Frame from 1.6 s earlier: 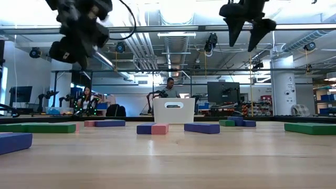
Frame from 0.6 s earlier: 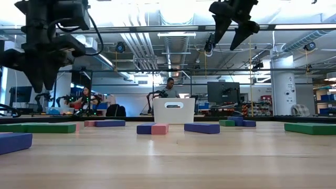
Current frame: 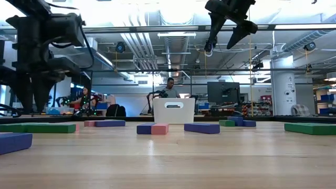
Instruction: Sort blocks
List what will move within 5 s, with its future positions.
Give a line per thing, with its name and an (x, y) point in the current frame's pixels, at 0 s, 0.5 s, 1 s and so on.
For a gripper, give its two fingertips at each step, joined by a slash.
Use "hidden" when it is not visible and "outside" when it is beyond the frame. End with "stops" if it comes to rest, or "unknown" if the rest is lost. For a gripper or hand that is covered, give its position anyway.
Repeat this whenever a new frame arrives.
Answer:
left gripper: (28, 113)/(40, 112) (22, 116)/(33, 114) (16, 120)/(26, 117) (13, 125)/(23, 123) (10, 118)/(23, 115) (10, 124)/(18, 121) (11, 122)/(20, 119) (11, 118)/(24, 116) (7, 122)/(23, 120) (3, 128)/(18, 126) (7, 130)/(19, 128)

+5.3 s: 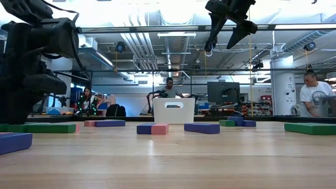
green block: (14, 128) (28, 95) (80, 66) (132, 37) (150, 35) (159, 38) (164, 40) (168, 41) (187, 37) (228, 23) (269, 9)
left gripper: (12, 130)/(17, 128) (25, 97)/(32, 96) (79, 70)/(83, 67) (132, 43)/(134, 38) (150, 41)/(151, 37) (159, 43)/(161, 40) (163, 44)/(165, 41) (167, 45)/(170, 42) (168, 45)/(171, 42) (164, 45)/(167, 40) (159, 44)/(162, 38)
right gripper: (208, 45)/(228, 49) (208, 45)/(227, 49) (204, 45)/(222, 53) (199, 45)/(217, 58) (172, 11)/(183, 38) (169, 16)/(184, 41) (170, 23)/(182, 43) (170, 30)/(181, 45) (187, 30)/(195, 40) (226, 18)/(233, 24) (266, 7)/(272, 9)

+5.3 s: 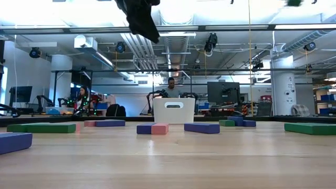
left gripper: (156, 44)/(159, 37) (154, 48)/(156, 42) (154, 49)/(156, 43) (154, 50)/(156, 44) (156, 48)/(158, 41) (162, 40)/(164, 32) outside outside outside (279, 61)/(312, 43) (301, 56)/(330, 36)
right gripper: (290, 0)/(295, 0) outside outside outside outside (270, 7)/(273, 9) outside outside outside outside outside

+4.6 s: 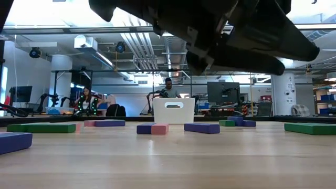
left gripper: (284, 70)/(319, 53) (305, 52)/(333, 31) (331, 64)/(335, 47) (335, 74)/(335, 60) (335, 83)/(335, 72) (333, 100)/(335, 92) (335, 101)/(335, 93) (335, 110)/(335, 105) (335, 122)/(335, 121) (335, 138)/(335, 141) (335, 144)/(335, 150)

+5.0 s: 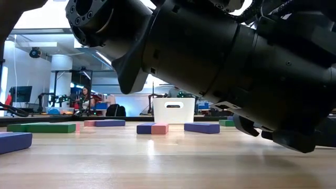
pink block: hidden hidden hidden (317, 113) (292, 77) hidden hidden hidden hidden hidden hidden
left gripper: (335, 144)/(335, 150) (335, 144)/(335, 150) (335, 144)/(335, 150) (305, 114)/(334, 115) (265, 78)/(331, 74) outside outside outside outside outside outside
right gripper: outside outside outside outside outside outside (239, 19)/(242, 24) (234, 20)/(237, 25) (230, 22)/(234, 28) (206, 8)/(211, 15) (198, 22)/(204, 29)

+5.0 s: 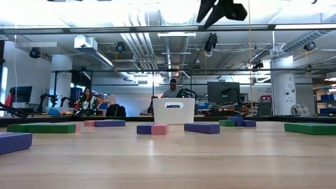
purple block: (202, 128) (202, 128) (202, 128) (202, 128) (202, 121) (203, 109) (195, 88) (178, 65) (180, 82) hidden hidden
left gripper: outside (119, 17)/(121, 0) (107, 21)/(113, 2) (95, 24)/(105, 3) (93, 28)/(105, 8) (96, 33)/(109, 14) (98, 36)/(112, 18) (97, 36)/(113, 18) (97, 38)/(114, 18) (97, 40)/(116, 20) (84, 60)/(108, 37)
right gripper: (198, 22)/(204, 29) (200, 51)/(208, 56) (197, 79)/(208, 81) (193, 107)/(208, 107) (193, 114)/(208, 113) (195, 106)/(208, 105) (188, 88)/(199, 87) (172, 64)/(180, 66) (174, 80)/(182, 82) (174, 79)/(181, 82) (186, 55)/(191, 58)

